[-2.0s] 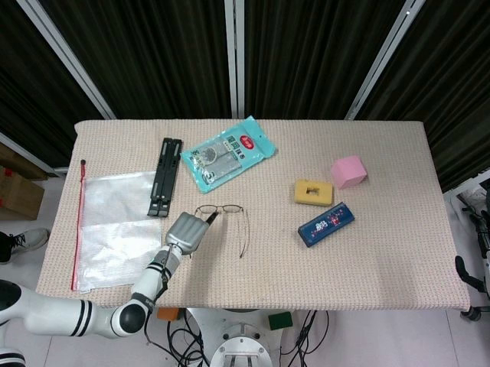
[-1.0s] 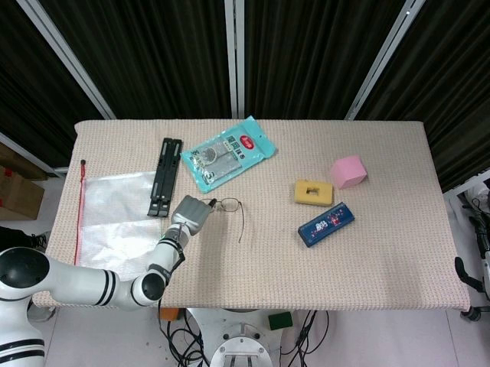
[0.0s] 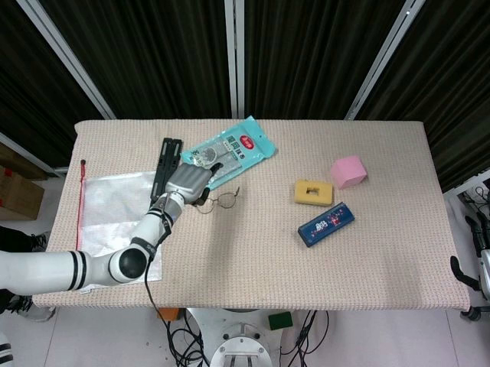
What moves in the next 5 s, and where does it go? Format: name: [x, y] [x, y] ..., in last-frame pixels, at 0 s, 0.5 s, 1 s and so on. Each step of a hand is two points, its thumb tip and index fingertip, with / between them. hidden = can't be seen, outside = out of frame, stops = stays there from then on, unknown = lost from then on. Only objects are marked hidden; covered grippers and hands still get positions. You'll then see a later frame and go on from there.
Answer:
left robot hand: [207, 191]/[221, 164] [166, 195]/[178, 164] [128, 238]/[134, 207] [150, 234]/[154, 205] [170, 228]/[175, 197] [185, 224]/[190, 194] [195, 222]/[201, 193] [198, 214]/[205, 184] [211, 204]/[225, 171] [229, 207]/[246, 180] [228, 210]/[245, 184]
right robot hand: [452, 258]/[467, 217] [458, 252]/[472, 211] [459, 250]/[478, 210] [461, 253]/[479, 211] [460, 254]/[477, 212] [458, 255]/[473, 214] [457, 256]/[471, 215] [461, 255]/[475, 214] [460, 248]/[475, 208] [458, 248]/[474, 207] [456, 249]/[472, 208]

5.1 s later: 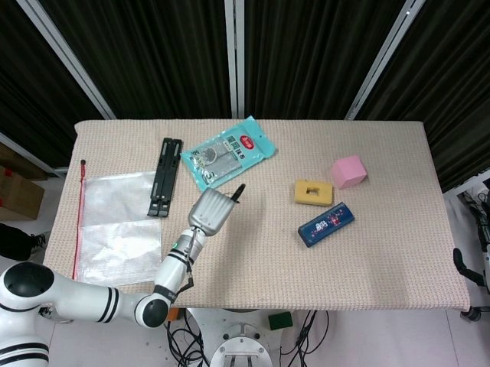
left robot hand: [227, 211]/[244, 184] [224, 213]/[239, 187] [221, 215]/[236, 192] [217, 215]/[230, 193] [216, 216]/[229, 187] [221, 220]/[232, 189] [215, 216]/[222, 187] [203, 218]/[208, 192] [198, 219]/[204, 193] [200, 221]/[207, 194] [202, 225]/[209, 198]

